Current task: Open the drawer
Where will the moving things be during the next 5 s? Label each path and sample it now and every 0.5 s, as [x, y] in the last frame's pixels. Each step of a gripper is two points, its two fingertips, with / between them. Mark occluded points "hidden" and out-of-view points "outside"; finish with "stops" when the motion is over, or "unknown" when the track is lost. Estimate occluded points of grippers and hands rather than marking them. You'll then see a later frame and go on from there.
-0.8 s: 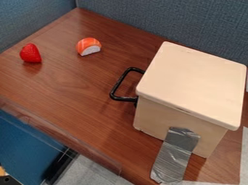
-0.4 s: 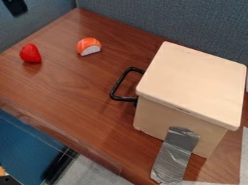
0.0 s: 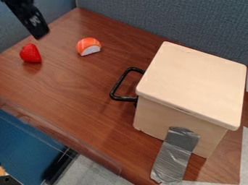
wooden drawer with red front and black handle: [175, 98] [175, 98] [175, 98] [175, 98] [175, 98] [175, 98] [175, 98] [169, 96] [154, 88] [140, 82] [129, 77]
black robot gripper: [42, 37]/[20, 20] [79, 63]/[57, 48] [110, 85]/[88, 71] [119, 83]/[97, 70] [127, 84]/[104, 73] [131, 90]/[108, 79] [125, 91]/[112, 84] [117, 86]/[110, 82] [103, 76]/[96, 73] [91, 73]/[83, 69] [81, 68]/[74, 65]

